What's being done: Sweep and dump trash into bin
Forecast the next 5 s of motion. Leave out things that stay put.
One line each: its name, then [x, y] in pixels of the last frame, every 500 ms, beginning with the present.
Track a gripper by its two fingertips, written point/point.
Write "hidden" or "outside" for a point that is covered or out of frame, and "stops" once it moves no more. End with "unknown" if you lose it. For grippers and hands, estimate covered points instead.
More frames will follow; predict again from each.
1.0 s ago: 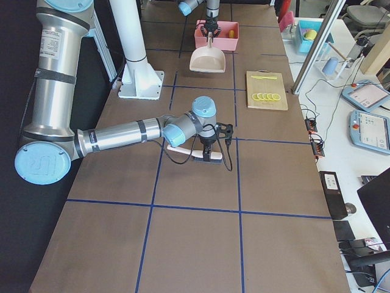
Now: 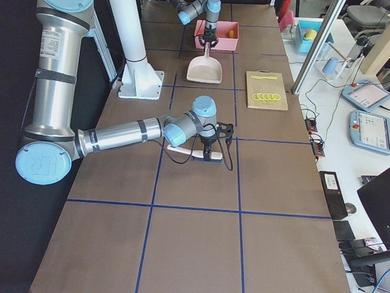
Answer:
robot's left gripper: [208, 53]/[203, 52] [211, 53]/[201, 52] [213, 51]/[201, 49] [223, 38]/[211, 39] [234, 19]/[224, 23] outside outside outside outside/[222, 0] stops
robot's right gripper: [212, 143]/[209, 159] [211, 143]/[209, 160] [212, 143]/[209, 160] [212, 142]/[209, 159] [217, 140]/[215, 157] [221, 139]/[219, 156] [224, 140]/[222, 157] [225, 153]/[223, 171] [221, 173]/[220, 192] [214, 185]/[213, 206] [208, 192]/[206, 214]

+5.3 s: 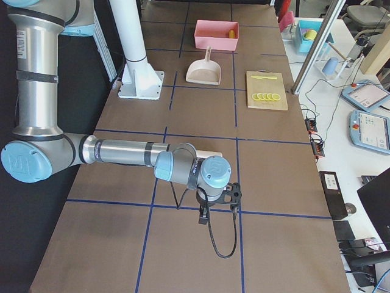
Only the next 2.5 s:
robot's right gripper: [205, 195]/[202, 217] [209, 195]/[207, 217] [213, 195]/[210, 217] stops

